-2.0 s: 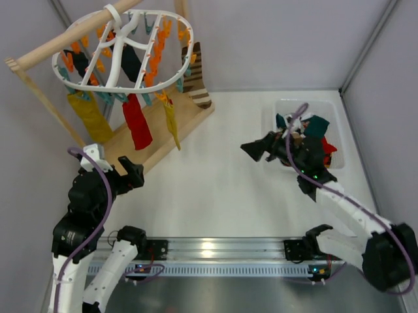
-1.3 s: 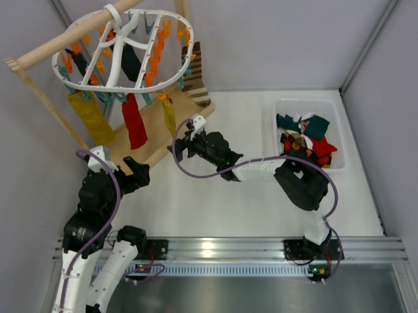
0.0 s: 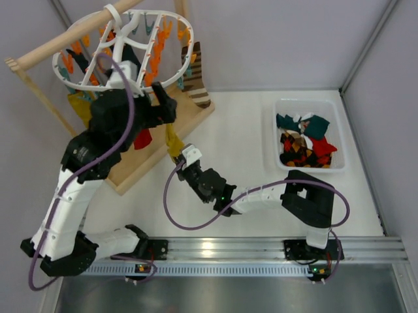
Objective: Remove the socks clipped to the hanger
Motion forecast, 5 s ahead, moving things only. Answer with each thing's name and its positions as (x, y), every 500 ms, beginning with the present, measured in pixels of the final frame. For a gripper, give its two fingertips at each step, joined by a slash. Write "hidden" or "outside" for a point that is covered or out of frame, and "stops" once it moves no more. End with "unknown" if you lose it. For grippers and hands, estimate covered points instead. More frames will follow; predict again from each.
yellow sock: (172, 132) (172, 133) (172, 134) (174, 146) (196, 159) (247, 146) (285, 134) (305, 132) (315, 130) stops
dark navy sock: (84, 67) (84, 67) (84, 68) (82, 69) (79, 73) (81, 75) (82, 77) stops
robot's left gripper: (146, 106)/(174, 101) (151, 105)/(182, 101) (150, 98)/(173, 95) (154, 94)/(163, 93) (161, 94)/(168, 93) (163, 112)/(191, 112) (147, 156)/(172, 160) (127, 171)/(152, 171) (130, 170)/(155, 168) (111, 172)/(134, 167) (110, 172)/(134, 166)
robot's right gripper: (172, 153)/(172, 153) (170, 157)/(171, 157) (170, 158)/(171, 157) (171, 162)/(172, 162) (182, 165)/(183, 165) (247, 134)/(248, 134) (292, 106)/(293, 106) (267, 106)/(292, 106) (195, 147)/(214, 137) (145, 149)/(167, 138) (131, 147)/(153, 137)

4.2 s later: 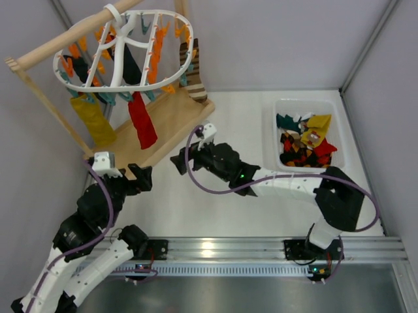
red sock: (142, 121) (139, 120) (138, 119) (139, 116) (149, 119) (156, 127) (163, 134) (163, 135) (167, 154) (193, 190) (259, 141)
dark navy sock: (85, 77) (85, 77) (85, 77) (85, 77) (85, 73) (83, 76) (80, 79) (77, 81) (78, 81) (79, 82) (73, 99)
brown striped sock: (193, 73) (193, 73) (193, 73) (193, 73) (193, 70) (193, 74) (188, 67) (186, 69) (187, 67) (187, 67) (180, 67)
dark patterned sock: (125, 59) (125, 59) (125, 59) (125, 59) (127, 56) (123, 63) (116, 61) (111, 62) (111, 62) (110, 61) (100, 73)
robot's left gripper: (125, 169)/(150, 166) (112, 171)/(135, 166) (108, 172)/(131, 166) (108, 172)/(131, 166) (114, 169)/(136, 160) (122, 127)/(148, 116) (134, 111)/(160, 103) (128, 102)/(150, 94) (132, 97)/(143, 94) (139, 96)/(148, 93) (142, 130)/(168, 127)
robot's right gripper: (171, 157)/(190, 145) (132, 143)/(156, 133) (128, 143)/(150, 133) (140, 137)/(143, 136) (165, 151)/(165, 151) (168, 153)/(168, 152) (172, 164)/(172, 163) (171, 167)/(171, 167) (168, 172)/(169, 171) (187, 181)/(187, 181) (264, 138)/(265, 138)

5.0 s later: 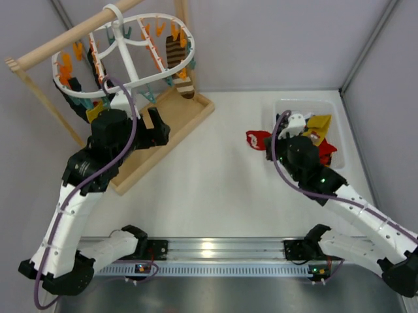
red sock: (260, 140) (292, 136) (314, 131) (316, 129) stops
yellow sock: (101, 123) (101, 124) (100, 124) (100, 123) (101, 125) (102, 127) (101, 126) (99, 124) (98, 123) (101, 120) (125, 118)
dark navy sock: (73, 99) (77, 88) (80, 79) (81, 79) (78, 82) (77, 82) (78, 82) (78, 82) (78, 82) (78, 83) (83, 95)
brown striped sock: (180, 67) (185, 67) (190, 67) (190, 68) (187, 67) (185, 67) (187, 68) (187, 68) (187, 68) (187, 69) (181, 59)
dark patterned sock: (100, 73) (107, 67) (118, 62) (121, 62) (117, 64) (113, 67) (114, 65) (117, 63) (113, 64) (113, 66) (108, 71)
robot's left gripper: (142, 130)/(168, 127) (134, 169)/(159, 167) (126, 174)/(150, 168) (124, 174)/(148, 167) (125, 173)/(149, 165) (133, 170)/(155, 161) (122, 158)/(144, 146) (105, 150)/(123, 134) (99, 147)/(115, 133) (104, 131)/(104, 131) (149, 130)/(149, 130)
robot's right gripper: (265, 138)/(265, 138) (309, 121)/(316, 122) (295, 116)/(320, 120) (268, 137)/(279, 139) (274, 144)/(285, 142) (277, 151)/(294, 149) (278, 150)/(297, 148) (278, 151)/(297, 149) stops

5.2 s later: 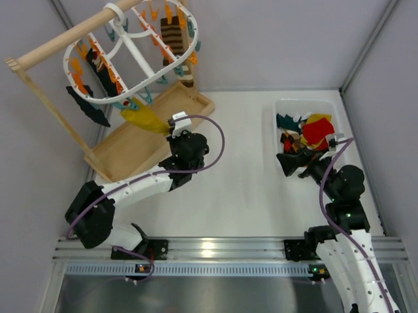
yellow sock: (145, 118) (170, 114) (197, 108) (202, 106) hidden hidden hidden hidden (236, 142) (265, 152) (278, 158)
dark navy sock: (88, 106) (93, 125) (118, 122) (135, 134) (127, 127) (131, 131) (131, 133) (134, 131) (138, 129) (138, 127) (146, 130)
white oval clip hanger: (131, 50) (127, 54) (123, 53) (125, 55) (125, 54) (125, 54) (123, 52) (125, 55) (126, 57) (131, 58) (137, 59)
brown striped sock: (176, 50) (153, 49) (137, 60) (112, 69) (127, 63) (120, 68) (121, 57) (120, 63) (119, 71) (123, 73) (126, 81)
dark patterned sock: (104, 74) (90, 92) (95, 94) (96, 122) (97, 106) (98, 118) (102, 117) (102, 119) (104, 119) (102, 114) (109, 122)
robot's left gripper: (171, 132)/(171, 132) (198, 124)/(198, 124) (216, 121)/(216, 121) (222, 118)/(222, 118) (227, 119)/(227, 119) (228, 118)/(228, 118) (230, 119)/(230, 119) (230, 121)/(230, 121) (233, 128)/(233, 128) (278, 149)/(278, 149) (295, 147)/(295, 147)
robot's right gripper: (278, 153)/(297, 149) (282, 134)/(300, 123) (237, 118)/(258, 105) (183, 106)/(203, 90) (176, 95)/(191, 81) (173, 86)/(185, 75) (174, 87)/(180, 81) (177, 80)/(183, 76) (181, 77)/(187, 72) (183, 82)/(188, 77) (199, 75)/(204, 69)

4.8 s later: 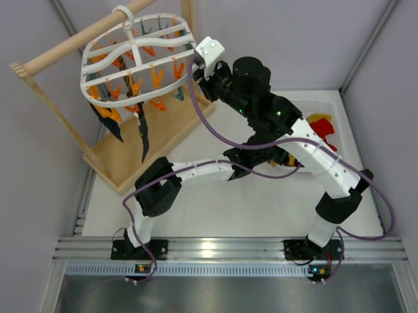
yellow sock: (278, 158) (278, 157) hidden hidden hidden (329, 136) stops
dark navy sock: (143, 131) (153, 128) (127, 132) (117, 130) (117, 133) (125, 130) (123, 131) (117, 130) (113, 130) (113, 133) (114, 135)
white oval clip hanger: (138, 61) (133, 55) (130, 52) stops
brown striped sock: (129, 80) (122, 83) (132, 64) (146, 52) (131, 57) (130, 64) (131, 63) (137, 58) stops
dark patterned sock: (107, 120) (112, 127) (103, 106) (98, 94) (96, 98) (92, 106) (94, 108) (95, 103) (95, 102) stops
robot's left gripper: (293, 148)/(293, 148) (299, 145)/(299, 145) (317, 137)/(317, 137) (288, 142)/(304, 156) (226, 148)/(248, 158) (160, 165)/(185, 164) (131, 164)/(156, 157) (116, 161)/(139, 151) (108, 149)/(131, 138) (126, 137)/(126, 137) (141, 145)/(147, 143)
robot's right gripper: (195, 77)/(200, 71) (200, 85)/(216, 68) (232, 91)/(256, 73) (250, 101)/(276, 86) (258, 116)/(285, 102) (242, 137)/(266, 122) (236, 142)/(258, 126) (236, 146)/(256, 130) (234, 151)/(254, 133) stops

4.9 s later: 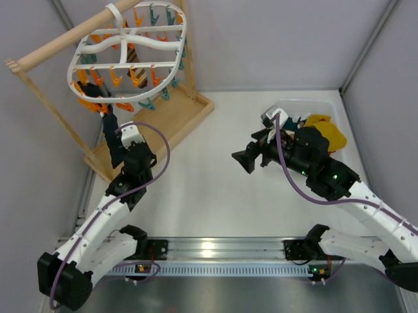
dark navy sock: (113, 136) (123, 130) (110, 131) (118, 129) (122, 128) (113, 129) (113, 129) (113, 129) (114, 128) (118, 128) (120, 128)
robot's left gripper: (141, 143)/(141, 143) (124, 157)/(146, 149) (107, 151)/(133, 143) (100, 152)/(127, 145) (103, 158)/(131, 153) (104, 142)/(130, 139) (109, 135)/(131, 133) (118, 134)/(133, 133) (111, 137)/(137, 135) (116, 138)/(141, 138) (128, 129)/(135, 129)
robot's right gripper: (233, 153)/(251, 135) (233, 155)/(251, 137) (233, 160)/(250, 142) (239, 163)/(255, 142) (241, 165)/(256, 143) (242, 167)/(257, 144) (241, 168)/(255, 145) (240, 168)/(254, 145) (239, 169)/(254, 145) (239, 171)/(253, 148) (239, 172)/(251, 148)

